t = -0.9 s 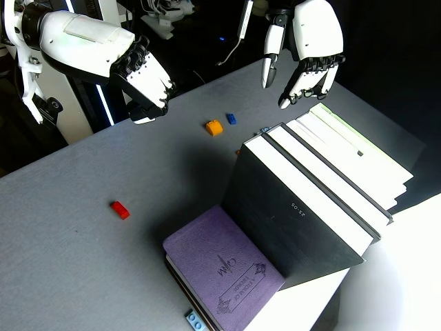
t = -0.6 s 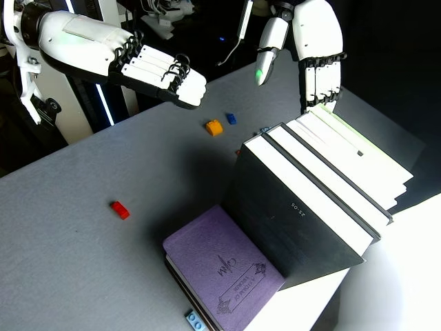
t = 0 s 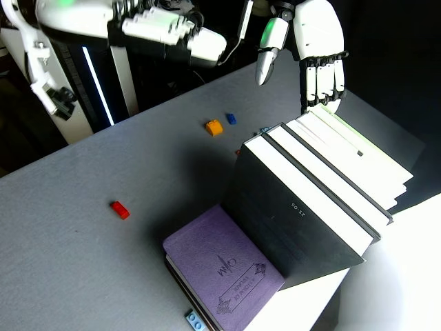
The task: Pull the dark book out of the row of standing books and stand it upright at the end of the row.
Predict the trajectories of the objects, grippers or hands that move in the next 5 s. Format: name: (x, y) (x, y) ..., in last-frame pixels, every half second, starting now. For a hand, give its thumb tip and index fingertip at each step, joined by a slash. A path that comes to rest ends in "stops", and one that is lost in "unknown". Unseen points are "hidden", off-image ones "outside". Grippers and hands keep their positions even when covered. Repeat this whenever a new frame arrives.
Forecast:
black hardcover book marked 25-04: (297, 205) (297, 205) (297, 205) (297, 205) (297, 205) (294, 197) (287, 182) (281, 173) (281, 173) (281, 173) (273, 164)
left robot hand: (148, 31)/(215, 57) (187, 34)/(252, 77) (219, 61)/(289, 101) (224, 84)/(290, 118) (229, 108)/(292, 136) (217, 101)/(279, 131) (196, 73)/(255, 105) (182, 49)/(243, 81) (176, 29)/(243, 63) (174, 74)/(236, 102) (165, 72)/(226, 99)

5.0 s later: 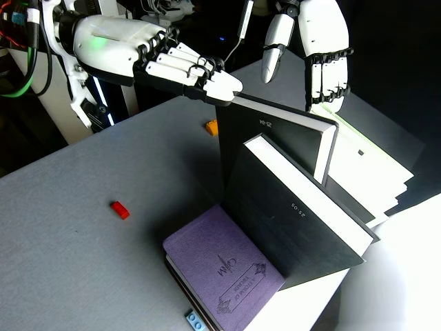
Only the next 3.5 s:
black hardcover book marked 25-04: (273, 164) (267, 159) (260, 154) (246, 147) (218, 150) (214, 152) stops
left robot hand: (165, 72)/(226, 99) (152, 67)/(215, 94) (144, 68)/(207, 95) (140, 84)/(202, 108) (131, 97)/(189, 120) (130, 102)/(187, 125) (115, 101)/(166, 128) (103, 100)/(150, 131)
right robot hand: (265, 82)/(313, 115) (265, 82)/(313, 115) (265, 82)/(313, 115) (265, 82)/(313, 115) (265, 82)/(313, 115) (265, 82)/(312, 115) (267, 83)/(305, 115) (268, 84)/(299, 114)

